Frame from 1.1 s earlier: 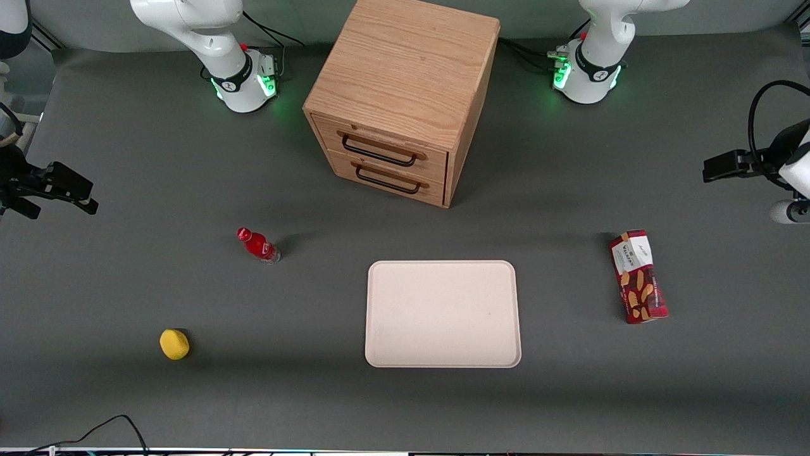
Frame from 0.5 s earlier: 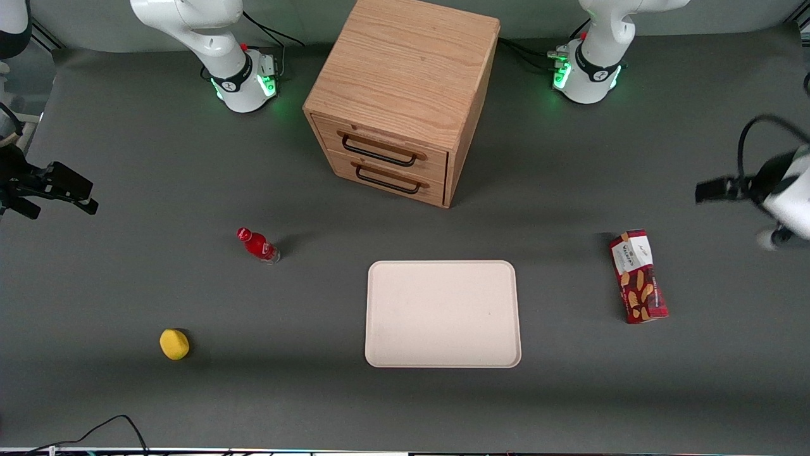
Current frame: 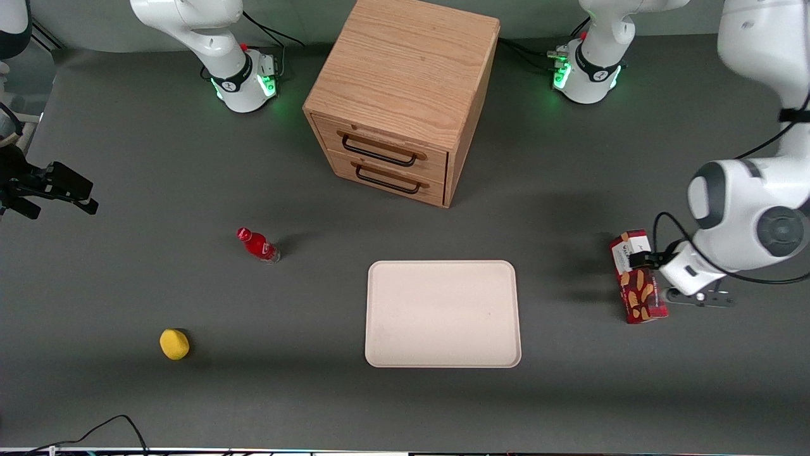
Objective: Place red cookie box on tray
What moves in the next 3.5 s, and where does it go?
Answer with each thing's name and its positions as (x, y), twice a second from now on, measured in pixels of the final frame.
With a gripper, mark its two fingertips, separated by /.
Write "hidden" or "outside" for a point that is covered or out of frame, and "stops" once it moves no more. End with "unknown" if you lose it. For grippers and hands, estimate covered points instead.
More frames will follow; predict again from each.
red cookie box: (639, 276) (640, 276) (652, 269) (704, 225) (586, 246) (515, 303) (508, 307) (508, 307)
gripper: (635, 266)/(675, 269) (629, 271)/(648, 272) (647, 267)/(654, 268) (700, 221)/(709, 221) (569, 243)/(577, 243) (511, 303)/(518, 303) (503, 308)/(528, 307) (561, 265)/(605, 264)

